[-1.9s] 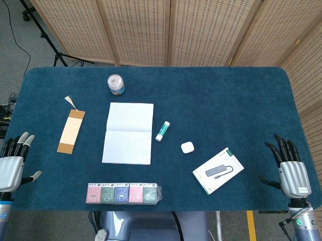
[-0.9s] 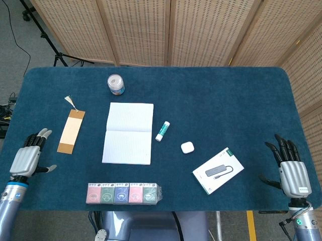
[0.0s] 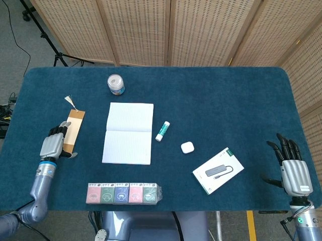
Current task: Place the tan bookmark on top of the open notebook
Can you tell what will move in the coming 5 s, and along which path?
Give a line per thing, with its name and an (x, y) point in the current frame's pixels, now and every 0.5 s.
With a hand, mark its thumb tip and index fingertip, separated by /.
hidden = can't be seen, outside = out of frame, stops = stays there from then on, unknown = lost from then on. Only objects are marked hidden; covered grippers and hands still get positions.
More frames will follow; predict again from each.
tan bookmark with tassel: (71, 131) (71, 131) (70, 129) (63, 127) stops
left robot hand: (77, 154)/(70, 123) (77, 152)/(71, 122) (70, 151)/(61, 122) (51, 148)/(42, 118) (43, 141)/(33, 111) (51, 142)/(42, 112) (61, 138)/(50, 110) (67, 137)/(52, 113) (70, 137)/(55, 115) (68, 137)/(53, 118) (67, 137)/(54, 121)

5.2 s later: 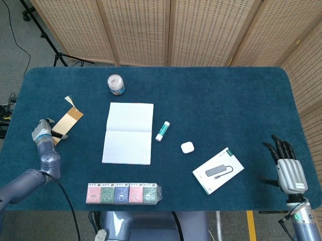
tan bookmark with tassel: (63, 128) (63, 127) (62, 127) (60, 125) (58, 114) (69, 102) (111, 110) (143, 131) (138, 138) (133, 141) (131, 139)
left robot hand: (67, 137)/(54, 122) (67, 136)/(54, 122) (65, 136)/(54, 124) (61, 135)/(52, 124) (58, 126)/(49, 114) (65, 116)/(59, 98) (103, 122)/(103, 101) (132, 140)/(136, 121) (129, 146)/(132, 128) (125, 149)/(127, 132) (124, 148)/(126, 131)

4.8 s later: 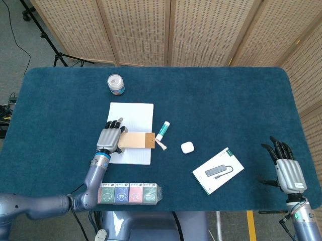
tan bookmark with tassel: (132, 140) (130, 138) (128, 138) stops
left robot hand: (124, 148)/(127, 132) (123, 147)/(125, 130) (122, 147)/(124, 130) (120, 145)/(122, 129) (120, 146)/(122, 130) (120, 146)/(122, 130) (120, 146)/(121, 126) (121, 146)/(122, 121) (122, 151)/(125, 124) (126, 159)/(132, 132) (127, 162)/(134, 136)

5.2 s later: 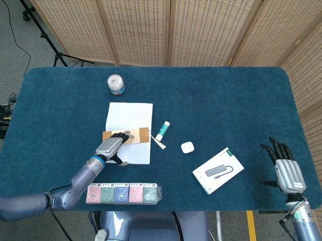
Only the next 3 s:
left robot hand: (128, 163)/(134, 137) (130, 163)/(136, 137) (131, 164)/(137, 138) (130, 162)/(136, 137) (127, 159)/(133, 131) (109, 147)/(111, 112) (65, 149)/(54, 113)

